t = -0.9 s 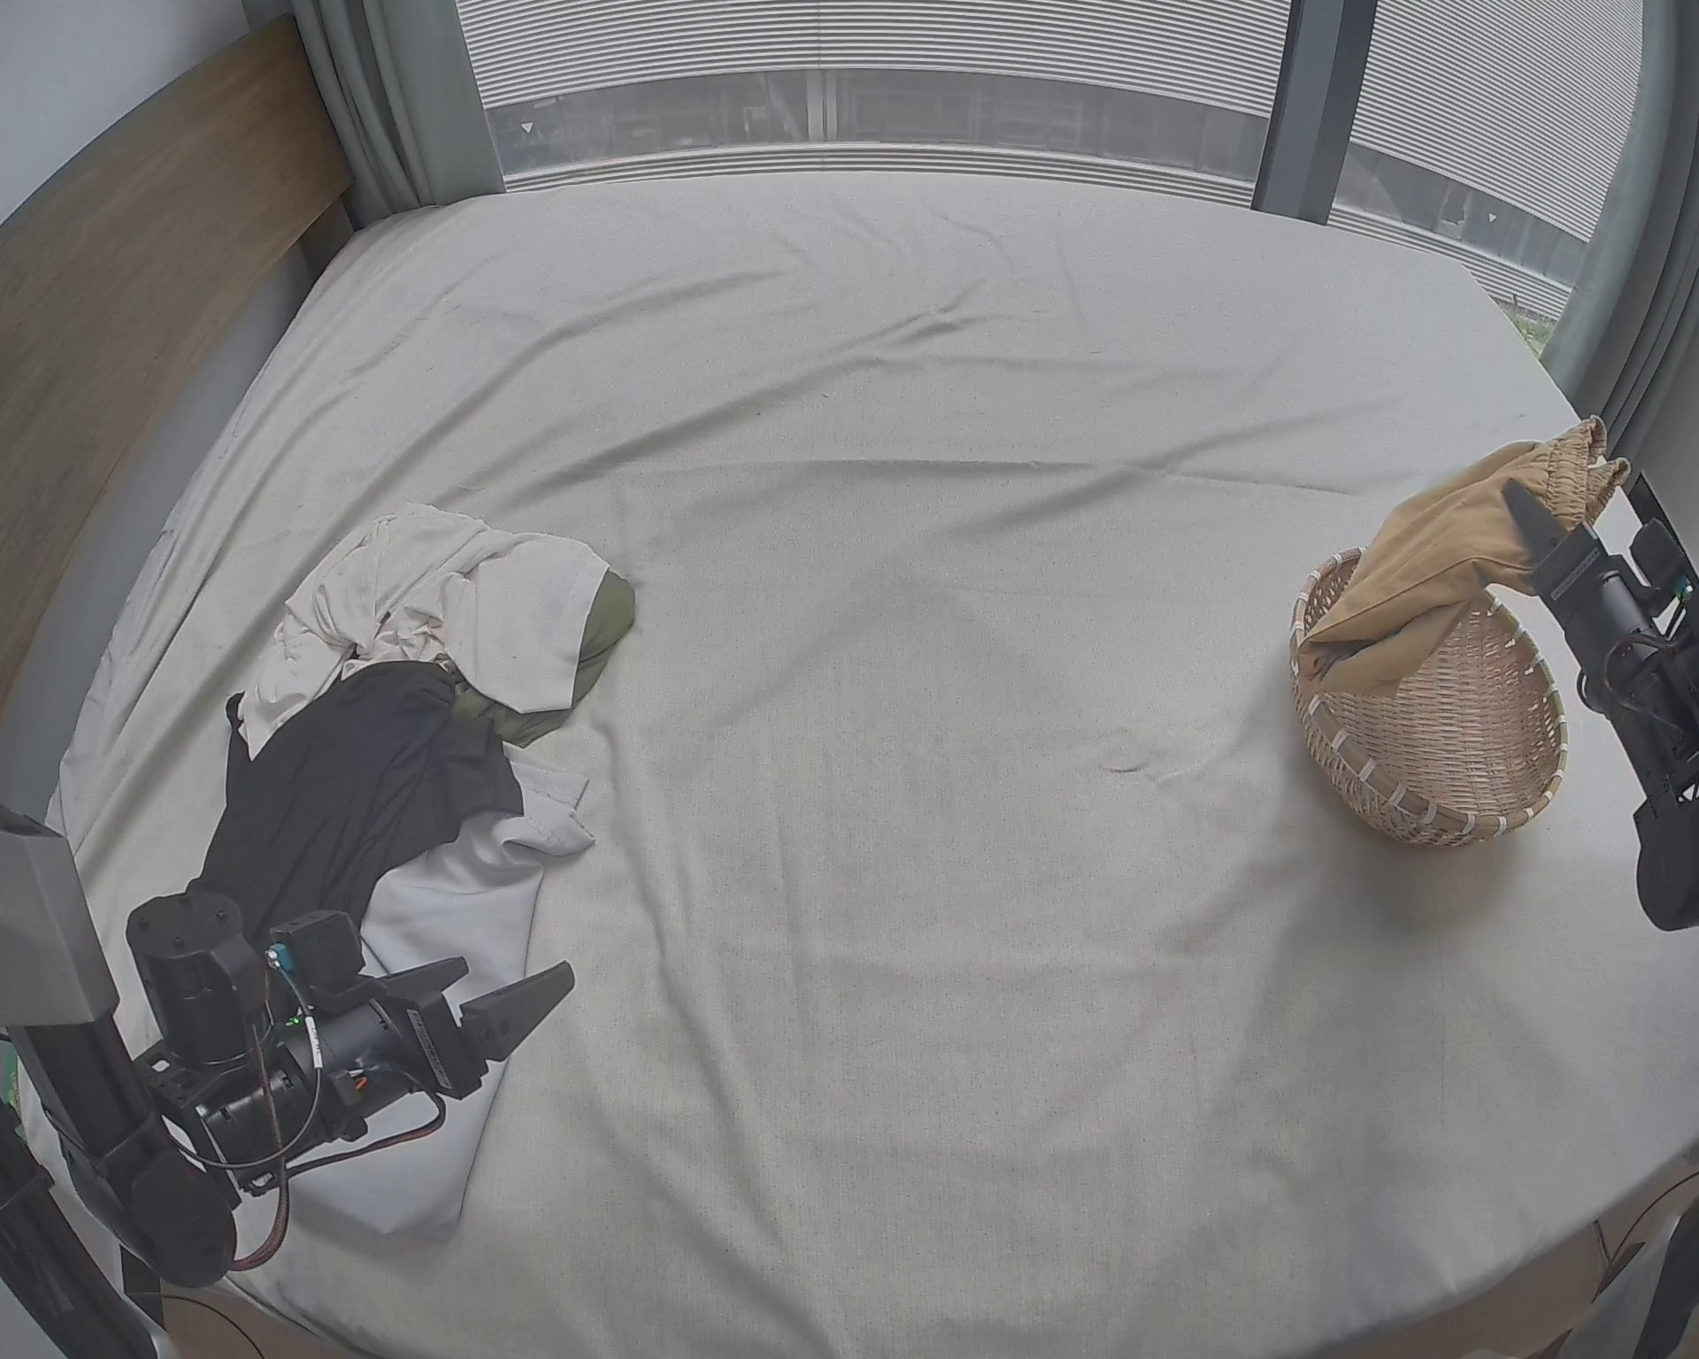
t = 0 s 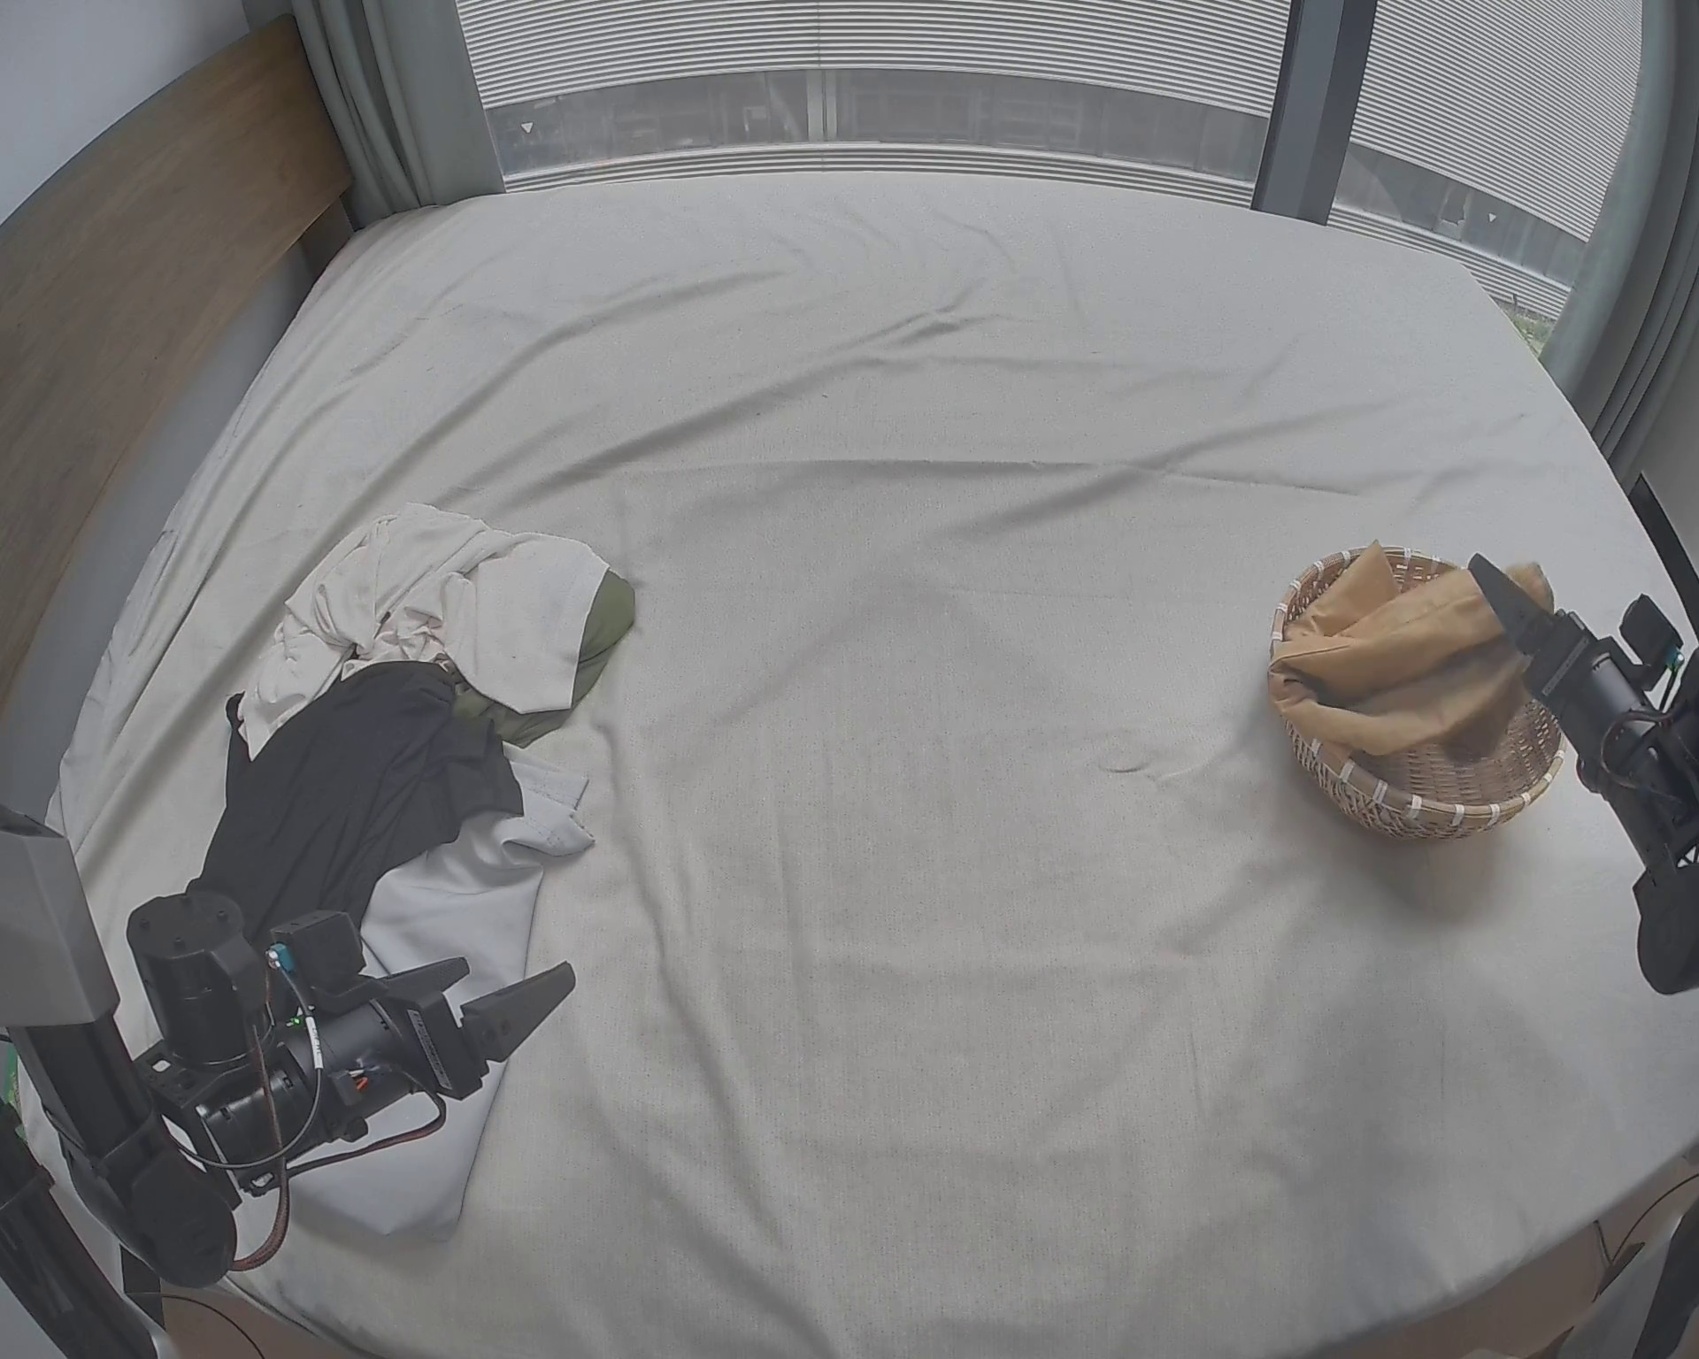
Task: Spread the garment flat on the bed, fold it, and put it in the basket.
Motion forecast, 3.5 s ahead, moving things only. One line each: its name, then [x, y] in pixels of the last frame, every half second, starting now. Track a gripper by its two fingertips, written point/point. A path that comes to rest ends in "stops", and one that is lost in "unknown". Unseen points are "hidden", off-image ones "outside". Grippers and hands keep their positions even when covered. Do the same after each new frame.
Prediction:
tan shorts: [1404, 656] [1418, 682] [1429, 704] stops
robot's left gripper: [466, 962]/[567, 973] [476, 936]/[579, 955] [408, 851]/[501, 901] [297, 986]/[372, 1074] [214, 1112]/[274, 1240] [166, 1153]/[239, 1280] [100, 1130]/[201, 1201] [79, 1138]/[200, 1206]
robot's right gripper: [1483, 561]/[1540, 609] [1420, 610]/[1486, 623] [1370, 820]/[1425, 760] [1508, 958]/[1542, 865] [1587, 1133]/[1627, 1025] [1598, 1148]/[1664, 1061] [1612, 1122]/[1697, 1067] [1604, 1132]/[1693, 1070]

